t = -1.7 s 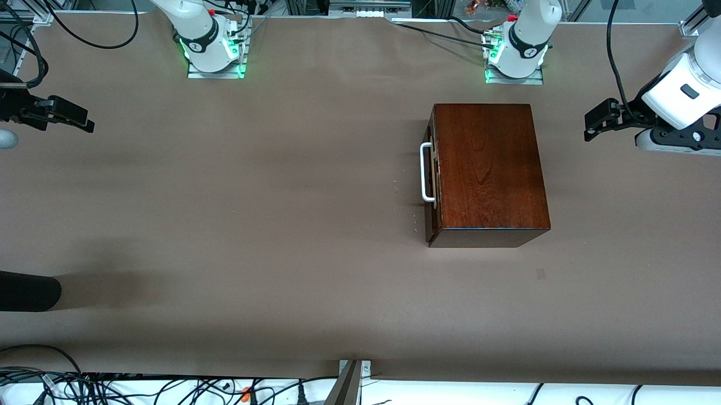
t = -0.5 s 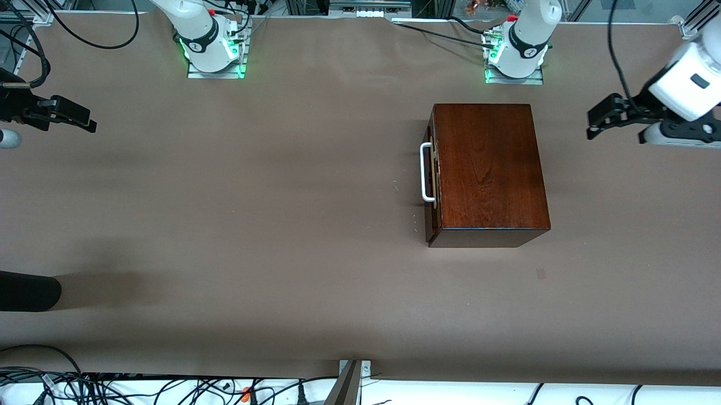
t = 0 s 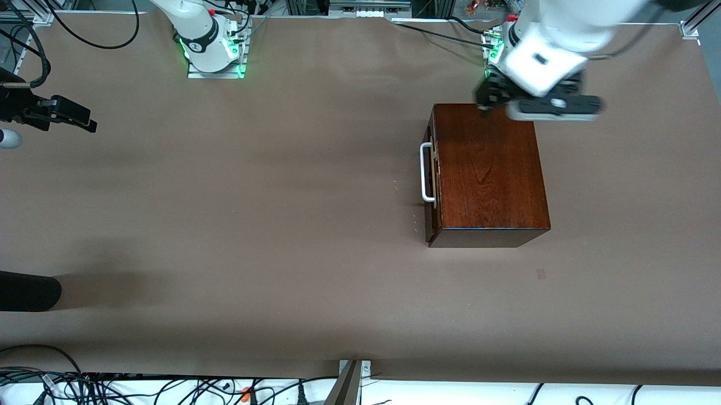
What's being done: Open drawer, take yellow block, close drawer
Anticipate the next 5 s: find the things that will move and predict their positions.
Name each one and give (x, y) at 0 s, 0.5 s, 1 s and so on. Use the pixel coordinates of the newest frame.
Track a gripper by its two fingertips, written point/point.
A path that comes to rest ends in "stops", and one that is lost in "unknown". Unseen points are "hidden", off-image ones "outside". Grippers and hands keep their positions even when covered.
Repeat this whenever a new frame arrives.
wooden drawer with white handle: (475, 173) (475, 173) (475, 173) (475, 173) (475, 173) (475, 173) (470, 173) (451, 173) (439, 173) (429, 173) (420, 173)
yellow block: hidden hidden hidden hidden hidden hidden hidden (427, 147) (416, 147) (406, 147) (395, 147)
robot's left gripper: (482, 113)/(528, 114) (398, 114)/(439, 109) (386, 144)/(422, 139) (388, 156)/(422, 153) (395, 164)/(426, 162) (395, 171)/(425, 168) (392, 172)/(423, 169) (368, 171)/(399, 169) (356, 171)/(387, 169) (341, 169)/(372, 168) (326, 164)/(358, 164)

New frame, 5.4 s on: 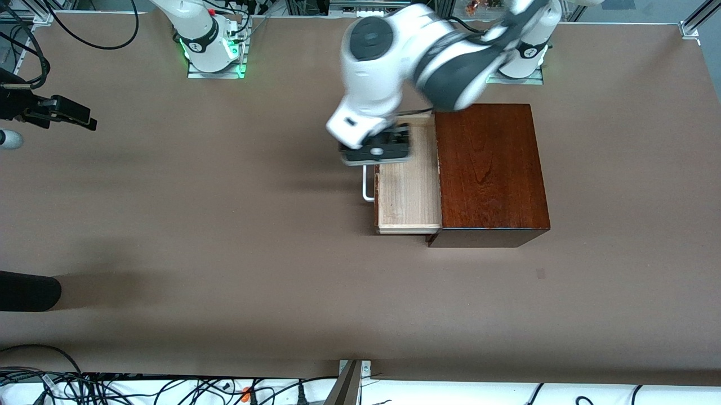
yellow block: hidden hidden (393, 147) (393, 147) (393, 147) (393, 147) (393, 147) (393, 147) (393, 148) (393, 148) (388, 130)
robot's left gripper: (354, 155)/(392, 152) (431, 169)/(473, 163) (525, 170)/(569, 170) (586, 157)/(631, 159) (578, 159)/(623, 164) stops
robot's right gripper: (50, 124)/(93, 126) (51, 120)/(93, 122) (100, 138)/(141, 141) (193, 141)/(228, 157) (292, 137)/(314, 165) (364, 120)/(376, 151) (390, 130)/(398, 159) (395, 131)/(401, 160) (393, 133)/(398, 160) (392, 144)/(395, 160) (391, 125)/(395, 144)

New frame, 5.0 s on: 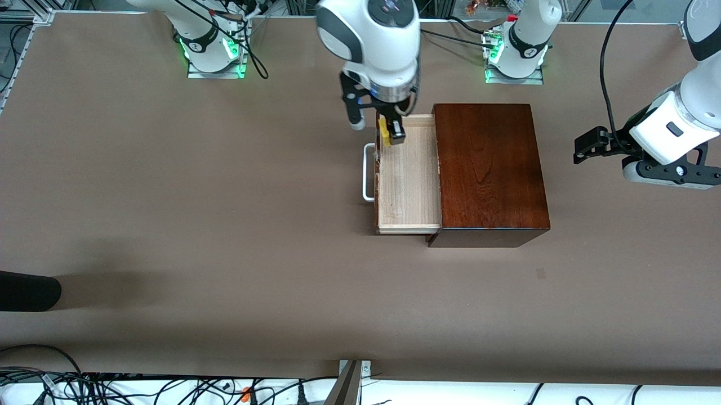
yellow block: (388, 129) (339, 160) (278, 186) (235, 196) (197, 204) (158, 211) stops
robot's left gripper: (577, 159)/(622, 164) (578, 160)/(623, 165) (563, 157)/(609, 165) (491, 140)/(533, 157) (416, 111)/(451, 135) (360, 104)/(381, 133) (354, 113)/(353, 143) (363, 136)/(358, 165) (371, 148)/(365, 177) stops
robot's right gripper: (389, 125)/(394, 143) (336, 150)/(345, 169) (271, 176)/(285, 192) (190, 200)/(210, 207) (138, 210)/(158, 213) (147, 212)/(164, 213) (150, 210)/(168, 211) (142, 209)/(172, 209) (116, 202)/(149, 201) (67, 173)/(108, 169) (39, 157)/(85, 154)

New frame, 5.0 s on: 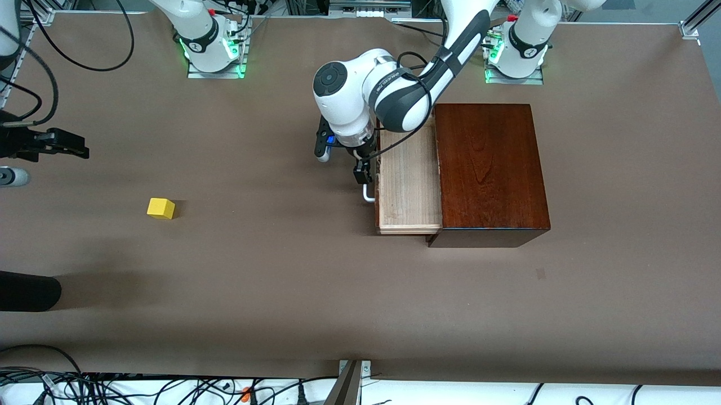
wooden drawer with white handle: (419, 173) (436, 173) (453, 173) (464, 173) (475, 173) stops
robot's left gripper: (373, 151)/(369, 180) (390, 152)/(388, 182) (408, 152)/(406, 183) (423, 153)/(424, 185) (431, 156)/(434, 188) (404, 153)/(415, 182) (418, 143)/(440, 173) (502, 143)/(540, 172) (565, 134)/(610, 155) (583, 139)/(630, 150) (579, 126)/(624, 131)
robot's right gripper: (40, 157)/(86, 154) (61, 151)/(102, 148) (34, 135)/(78, 134) (38, 125)/(82, 124) stops

